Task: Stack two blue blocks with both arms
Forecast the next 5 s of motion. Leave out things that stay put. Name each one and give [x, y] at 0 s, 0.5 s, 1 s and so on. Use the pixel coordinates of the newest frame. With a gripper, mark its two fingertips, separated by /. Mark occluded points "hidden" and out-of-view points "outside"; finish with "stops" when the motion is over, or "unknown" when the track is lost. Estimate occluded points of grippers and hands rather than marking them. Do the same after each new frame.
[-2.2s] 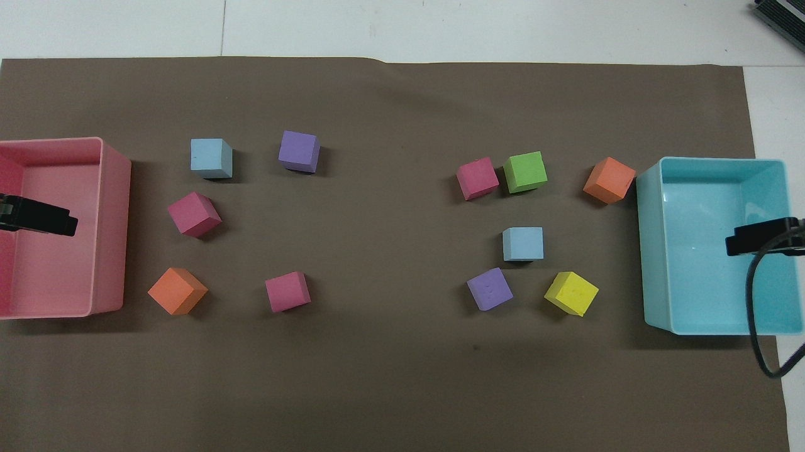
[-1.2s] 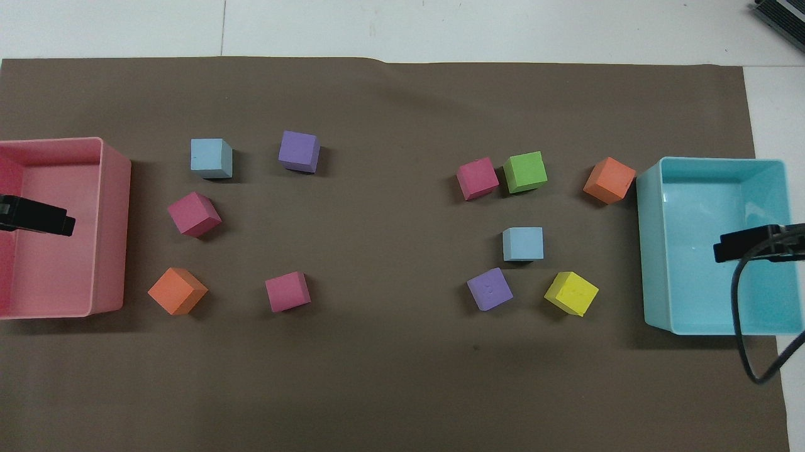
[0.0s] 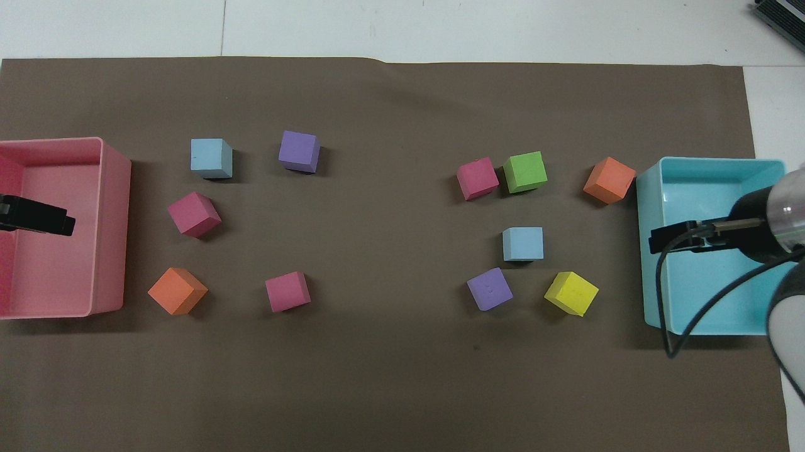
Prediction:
light blue block: [523, 244] [523, 244] [523, 244] [523, 244] [523, 244] [522, 244] [520, 237] [505, 224] [432, 233] hidden hidden
robot's right gripper: [722, 240]/[656, 244] [621, 221]/[566, 229] [568, 226]/[520, 227] [557, 236]/[512, 235] [545, 243]/[502, 242] [540, 244]/[505, 243] [536, 239]/[508, 238] [528, 222]/[496, 222] [449, 233]/[418, 232] [405, 235]/[376, 233] [400, 233]/[372, 234]

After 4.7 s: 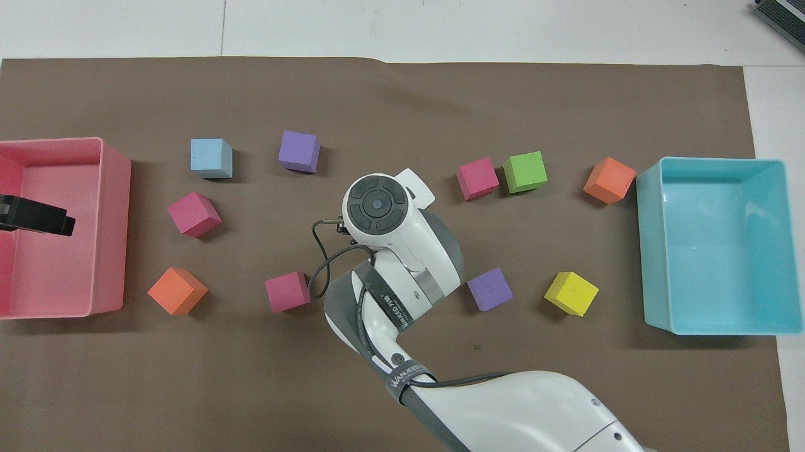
robot's left gripper: [63, 225]/outside [63, 225]/outside [63, 218]/outside [65, 216]/outside [66, 215]/outside [56, 204]/outside [46, 202]/outside [74, 185]/[2, 181] [124, 142]/[61, 138] [186, 126]/[132, 123] [213, 143]/[164, 141]
robot's right gripper: [398, 232]/[369, 230] [401, 235]/[373, 236] [399, 239]/[371, 241] [400, 239]/[368, 241] [412, 222]/[366, 223] [426, 216]/[379, 217] [436, 209]/[399, 213] [418, 223]/[416, 223] [414, 228]/[414, 228] [412, 230]/[412, 230] [414, 235]/[414, 235]

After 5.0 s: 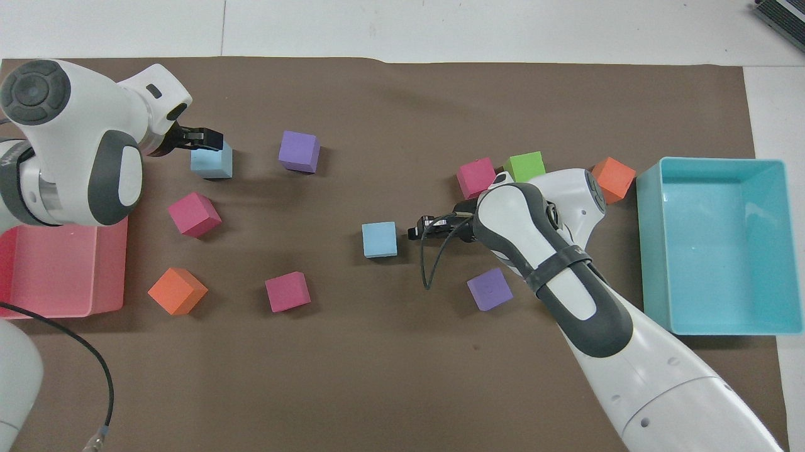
light blue block: [211, 158] [211, 158] [211, 158] [211, 158] [209, 155] [228, 154] [297, 169] hidden hidden hidden hidden
robot's left gripper: [212, 143]/[163, 140] [221, 148]/[174, 145] [234, 155]/[190, 152] [232, 162]/[189, 160] [225, 162]/[198, 161] [229, 156]/[201, 157] [313, 170]/[285, 175] [377, 200]/[349, 206] [391, 230]/[362, 234] stops

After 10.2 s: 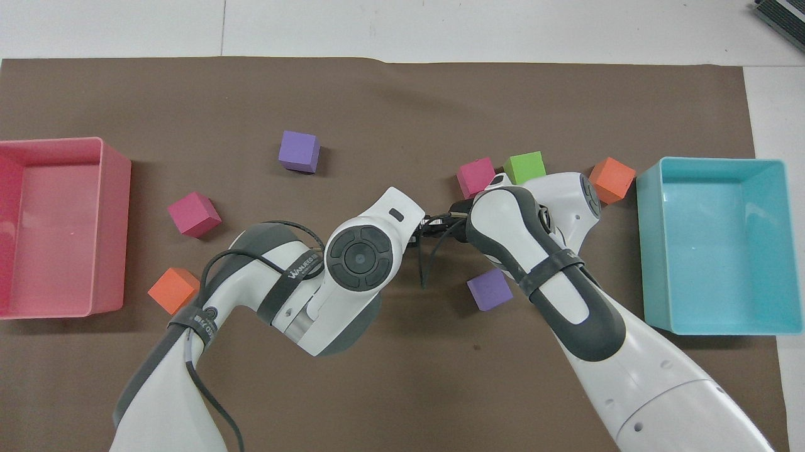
robot's left gripper: [394, 235]/[359, 239] [401, 230]/[354, 235] [374, 211]/[321, 218] [251, 203]/[189, 202] [150, 207]/[88, 200] [51, 204]/outside [31, 212]/outside [35, 212]/outside [53, 211]/outside stops
robot's right gripper: [411, 233]/[411, 233] [411, 233]/[411, 233] [412, 232]/[412, 232] [418, 218]/[418, 218] [473, 197]/[452, 197] [538, 177]/[498, 179] [626, 165]/[576, 174] [715, 176]/[655, 186] [774, 200]/[704, 208] [802, 211]/[726, 221] [802, 235]/[726, 244]

